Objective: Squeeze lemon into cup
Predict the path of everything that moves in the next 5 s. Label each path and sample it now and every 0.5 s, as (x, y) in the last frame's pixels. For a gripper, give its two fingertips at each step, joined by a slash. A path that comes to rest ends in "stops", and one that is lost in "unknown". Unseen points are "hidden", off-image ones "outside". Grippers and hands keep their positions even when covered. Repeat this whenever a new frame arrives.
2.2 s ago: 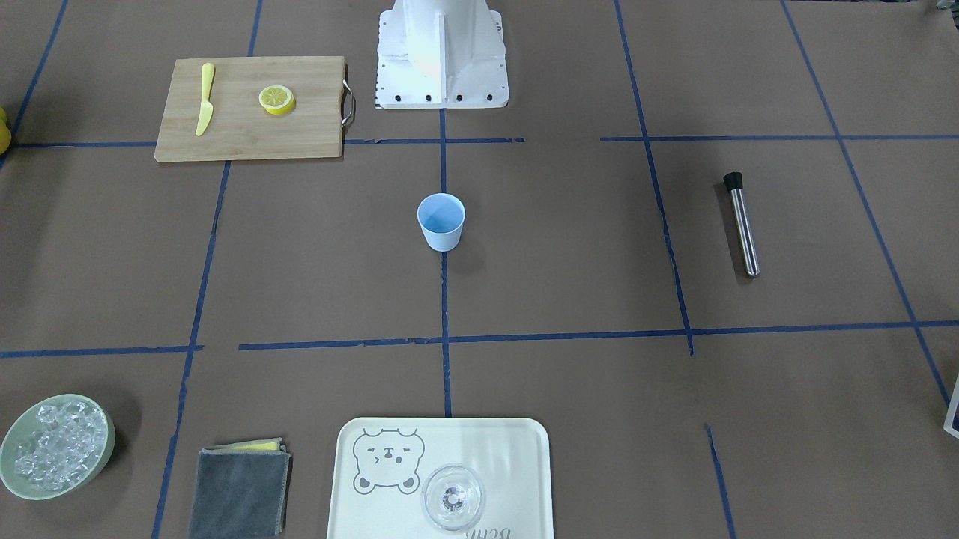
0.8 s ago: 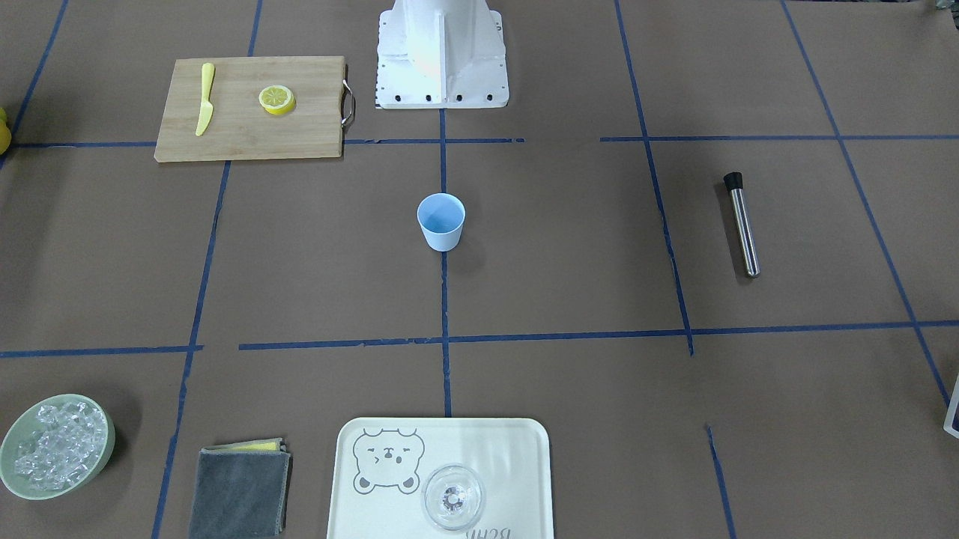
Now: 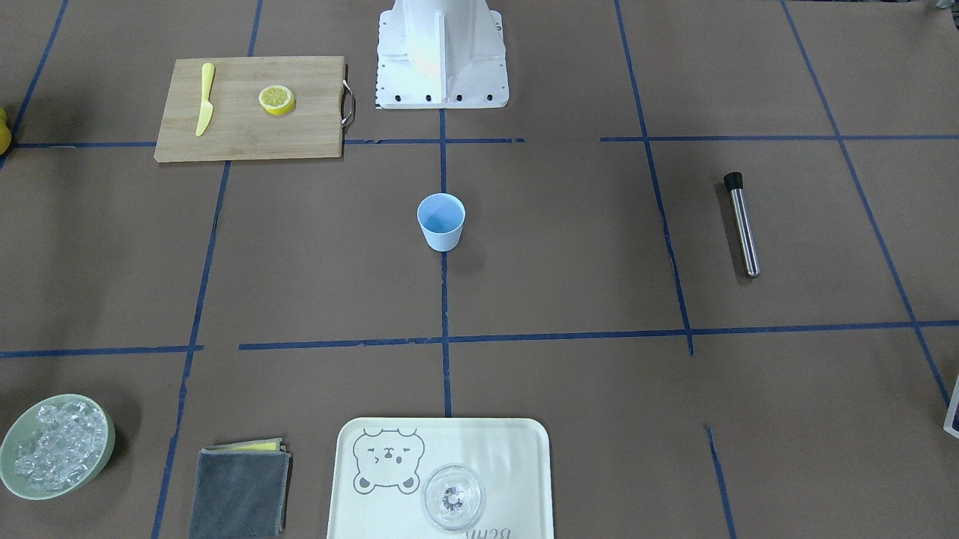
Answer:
robot's right gripper: outside (86, 158)/(28, 175) (211, 122)/(161, 137) (262, 91)/(215, 101) (276, 85)/(230, 88) (282, 85)/(238, 84) (289, 89)/(246, 87) (289, 91)/(245, 89) (293, 92)/(250, 90) stops

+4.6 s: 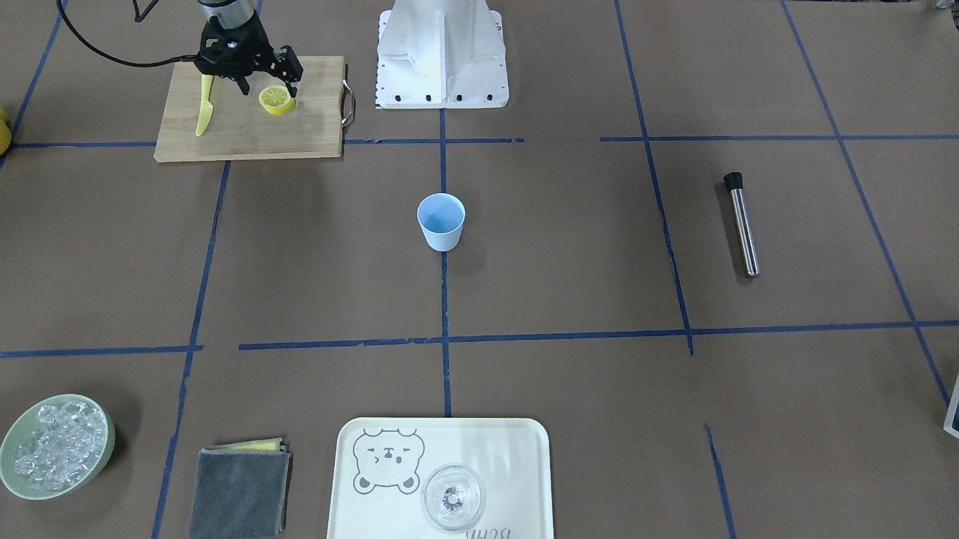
lemon slice: (276, 97) (276, 97) (274, 96) (272, 94) (270, 92) (267, 90) (268, 88) (291, 86) (345, 118) (404, 163) (439, 198)
robot's right gripper: (292, 95)/(249, 93) (296, 98)/(253, 96) (293, 101)/(258, 99) (289, 104)/(261, 102) (287, 106)/(261, 104) (285, 104)/(264, 103) (282, 99)/(261, 97) (307, 97)/(286, 96) (371, 125)/(348, 122) (428, 176)/(404, 171) (457, 213)/(431, 206)

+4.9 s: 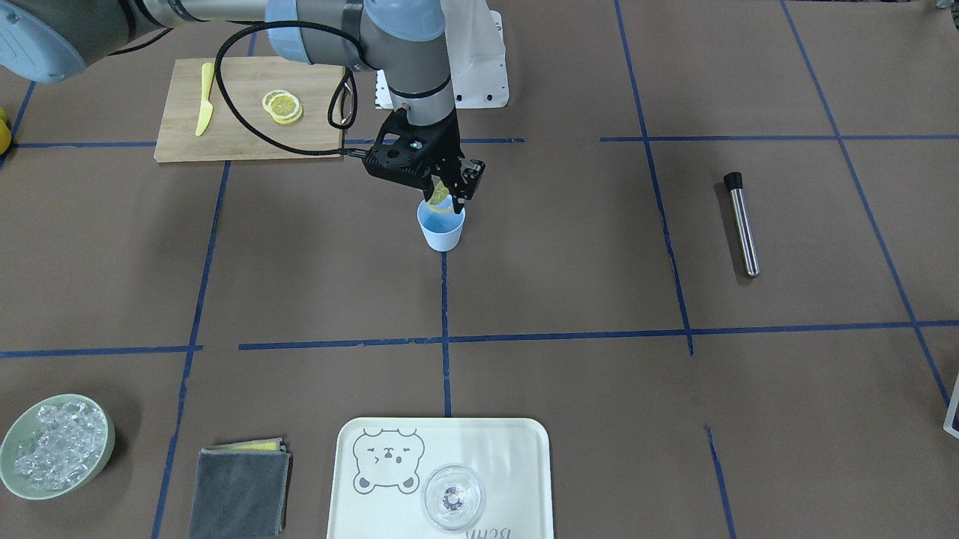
lemon slice: (439, 198) (437, 200) (437, 206) (439, 216) (441, 226) stops
robot's left gripper: outside outside outside outside outside (889, 224)/(835, 212) (809, 242)/(759, 234) (789, 244)/(743, 240) (773, 248)/(732, 243) stops
robot's right gripper: (457, 209)/(432, 202) (453, 215)/(426, 207) (456, 211)/(425, 202) (459, 208)/(421, 197) (408, 186)/(357, 176) (320, 199)/(266, 195) (260, 208)/(202, 207) (250, 208)/(192, 209) stops

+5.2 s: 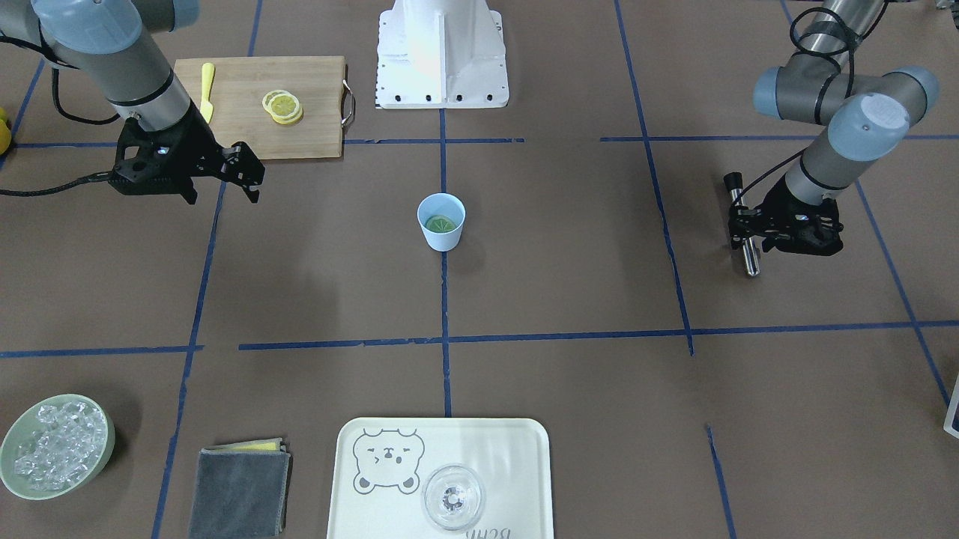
steel muddler with black tip: (742, 223) (735, 214) (728, 206) (687, 175) (602, 157) (499, 150) (468, 152) (438, 143) (414, 136) (418, 153) (422, 170)
robot's left gripper: (765, 248)/(736, 245) (756, 248)/(737, 245) (741, 237)/(725, 234) (715, 194)/(698, 189) (593, 176)/(575, 166) (505, 167)/(486, 156) (474, 161)/(454, 151) (454, 154)/(434, 144) (415, 138)/(395, 127) (415, 152)/(396, 143) (426, 174)/(407, 166)
robot's right gripper: (255, 199)/(198, 201) (253, 198)/(196, 199) (249, 197)/(192, 199) (238, 200)/(180, 201) (206, 208)/(147, 208) (152, 213)/(90, 214) (112, 209)/(48, 211) (95, 205)/(31, 209) (96, 194)/(32, 200) (87, 205)/(23, 212) (80, 203)/(16, 209)

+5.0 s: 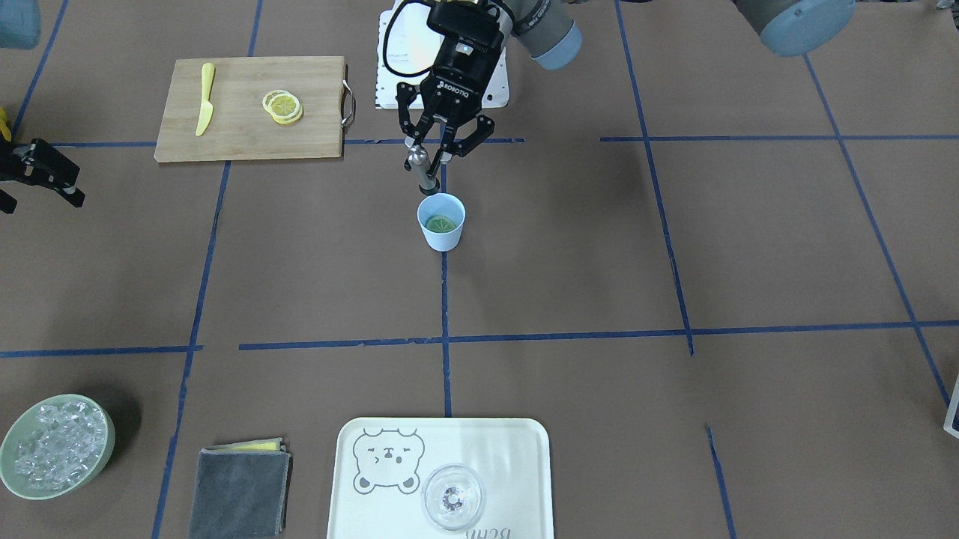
steel muddler with black tip: (423, 171) (428, 192) (433, 213) (433, 215) (433, 218) (441, 201) (451, 180) (555, 205) (661, 234) (690, 234) (720, 235)
robot's left gripper: (427, 175)/(408, 167) (435, 199)/(416, 191) (437, 218)/(419, 211) (440, 230)/(422, 224) (438, 229)/(421, 223) (418, 195)/(400, 187) (434, 183)/(416, 172) (563, 225)/(545, 215) (671, 250)/(652, 245) (727, 252)/(710, 250) (741, 256)/(724, 255)

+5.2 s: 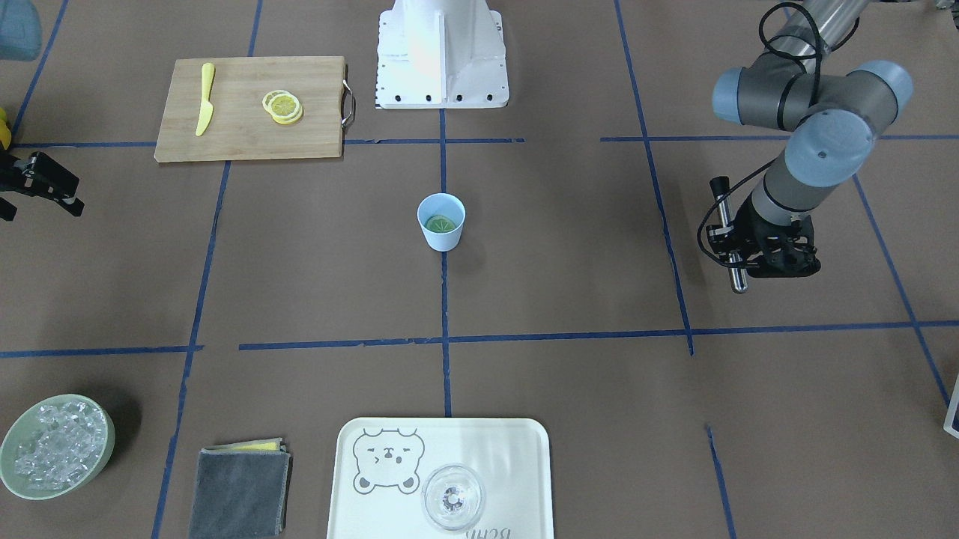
robot's left gripper: (741, 257)/(725, 258) (743, 260)/(728, 262) (741, 263)/(725, 264) (749, 257)/(707, 259) (803, 237)/(746, 232) (923, 199)/(858, 186) outside/(914, 186) outside outside outside outside
robot's right gripper: (78, 212)/(16, 216) (79, 212)/(16, 217) (78, 212)/(16, 217) (77, 213)/(15, 217) (28, 226)/outside outside outside outside outside stops

